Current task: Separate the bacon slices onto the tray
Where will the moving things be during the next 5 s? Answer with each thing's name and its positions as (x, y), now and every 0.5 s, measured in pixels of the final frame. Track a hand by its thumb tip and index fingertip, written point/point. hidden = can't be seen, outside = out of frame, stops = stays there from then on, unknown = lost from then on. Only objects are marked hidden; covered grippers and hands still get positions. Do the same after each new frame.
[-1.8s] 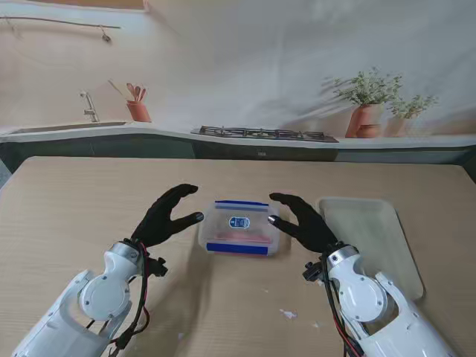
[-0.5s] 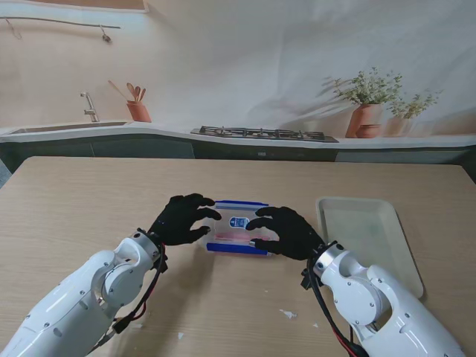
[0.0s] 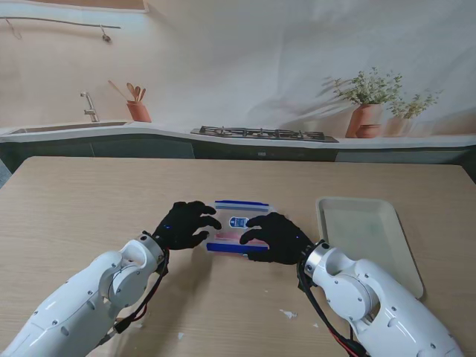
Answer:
right black-gloved robot hand: (245, 255)/(240, 242) (243, 258)/(239, 244) (242, 257)/(237, 242) (239, 259)/(234, 245) (239, 260)/(242, 254) (241, 257)/(242, 249) (246, 232)/(245, 219) (249, 218)/(247, 207) (249, 214)/(247, 204) (249, 212)/(247, 201) (249, 211)/(247, 198)

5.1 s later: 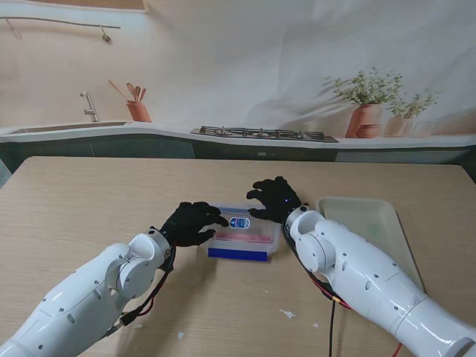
left black-gloved robot hand: (214, 231)/(228, 225) (217, 236)/(228, 225) (213, 222)/(209, 205) (210, 225)/(201, 218) (209, 226)/(199, 223) stops
right black-gloved robot hand: (249, 211)/(247, 197) (253, 210)/(251, 196) (266, 219)/(274, 211) (274, 220)/(285, 217) (274, 223)/(285, 213) (270, 224)/(281, 212) (268, 224)/(279, 212) (267, 223)/(277, 211) (266, 222)/(276, 209) stops

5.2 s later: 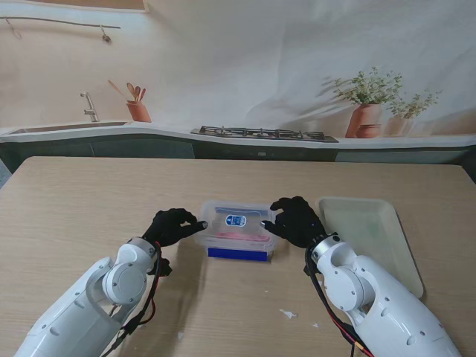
clear plastic lid with blue label: (236, 224) (231, 224) (231, 225) (232, 225) (233, 225) (233, 225) (233, 225) (231, 225) (229, 224) (226, 224) (223, 223)
left black-gloved robot hand: (207, 224)/(196, 221) (202, 224)/(191, 221) (202, 224)/(191, 221) (202, 224)/(192, 221) (198, 220)/(186, 216) (189, 213)/(174, 209) (190, 212)/(175, 212) (196, 215)/(181, 218) (200, 217)/(184, 223) stops
right black-gloved robot hand: (261, 223)/(271, 208) (257, 227)/(268, 211) (258, 228)/(269, 210) (261, 227)/(273, 213) (263, 226)/(274, 220) (263, 224)/(272, 219) (263, 225)/(273, 221) (260, 228)/(271, 224) (258, 231)/(268, 226) (255, 233)/(265, 228) (253, 233)/(263, 228)

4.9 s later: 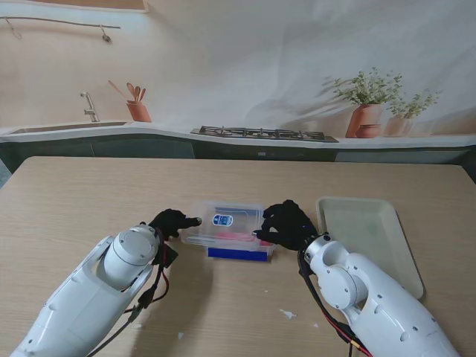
clear plastic lid with blue label: (224, 224) (222, 221) (222, 219) (222, 216) (217, 216) (203, 211) (184, 194) (172, 199) (160, 210) (149, 221) (150, 230)
left black-gloved robot hand: (201, 221)/(186, 225) (195, 216)/(183, 222) (196, 213)/(188, 221) (195, 208)/(191, 216) (190, 201)/(188, 216) (179, 188)/(181, 206) (162, 174)/(167, 192) (149, 180)/(154, 198) (137, 191)/(141, 209) (126, 203)/(128, 220) (127, 215)/(124, 231)
right black-gloved robot hand: (253, 233)/(263, 228) (251, 234)/(261, 229) (251, 234)/(261, 229) (259, 226)/(267, 222) (263, 225)/(268, 218) (262, 225)/(267, 217) (261, 227)/(266, 218) stops

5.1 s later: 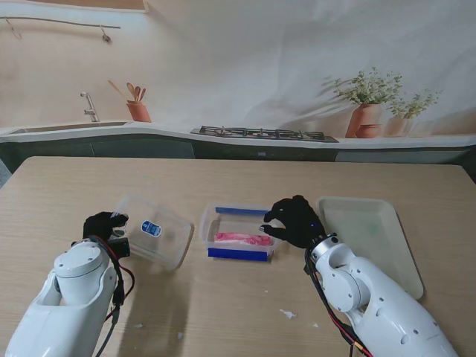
clear plastic lid with blue label: (151, 231) (148, 237) (151, 244) stops
left black-gloved robot hand: (127, 217)/(123, 233) (123, 227)/(115, 235) (131, 224)/(112, 206) (164, 218)/(157, 185) (199, 232)/(201, 190) (207, 242)/(211, 201) (210, 242)/(211, 204) (211, 241)/(212, 204) stops
right black-gloved robot hand: (260, 228)/(265, 220) (260, 227)/(265, 219) (261, 227)/(265, 219) (263, 227)/(267, 217) (266, 228)/(270, 217) (268, 229)/(271, 218) (266, 228)/(269, 217) (254, 218)/(257, 210) (241, 208)/(244, 203) (233, 209)/(235, 206) (226, 218)/(228, 216)

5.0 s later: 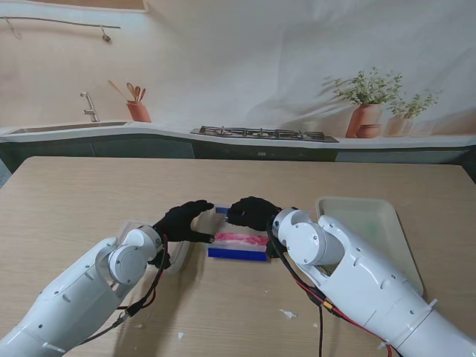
right black-gloved robot hand: (226, 218)/(228, 216) (224, 222)/(226, 223) (221, 226)/(225, 228) (219, 229)/(225, 231) (216, 230)/(223, 232) (216, 227)/(223, 229) (220, 228)/(223, 228) (228, 234)/(225, 230) (229, 236)/(226, 229) (232, 242)/(230, 232) (237, 243)/(231, 234)

